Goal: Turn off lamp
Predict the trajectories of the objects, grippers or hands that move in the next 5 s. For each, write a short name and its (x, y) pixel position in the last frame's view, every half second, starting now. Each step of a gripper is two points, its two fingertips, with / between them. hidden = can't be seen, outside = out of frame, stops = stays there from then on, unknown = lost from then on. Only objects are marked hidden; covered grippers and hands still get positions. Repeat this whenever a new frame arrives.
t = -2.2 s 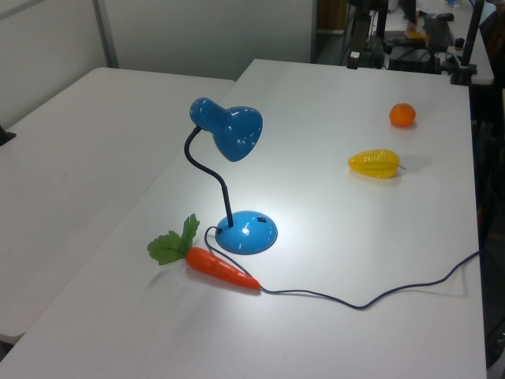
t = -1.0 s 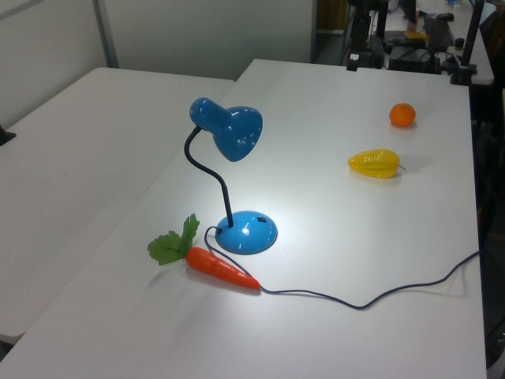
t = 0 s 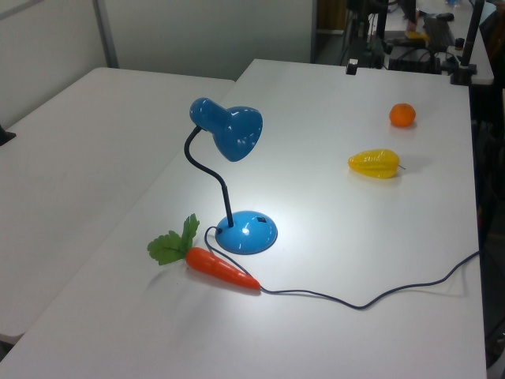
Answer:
gripper: (352, 73)/(352, 76) (351, 77)/(351, 77) (350, 97)/(350, 97) (325, 124)/(325, 124) (306, 145)/(306, 145) (290, 168)/(290, 168) (280, 191)/(280, 191) (272, 202)/(272, 202) (268, 209)/(268, 209) (269, 215)/(269, 215) (265, 217)/(265, 217)

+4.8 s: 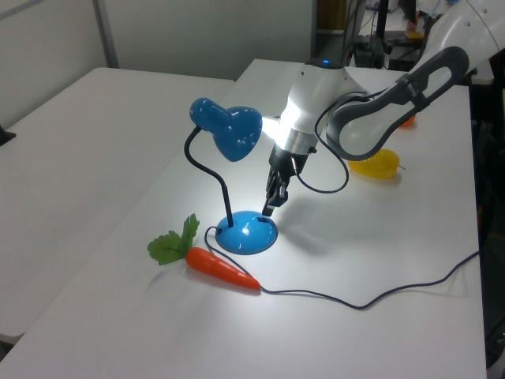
gripper: (267, 215)/(267, 216) (266, 219)/(266, 219) (266, 221)/(266, 221) (267, 221)/(267, 222) (268, 222)/(268, 222) (280, 219)/(280, 219) (309, 183)/(311, 191) (335, 134)/(339, 150) (363, 83)/(365, 96) (373, 60)/(367, 71) (350, 52)/(344, 63)

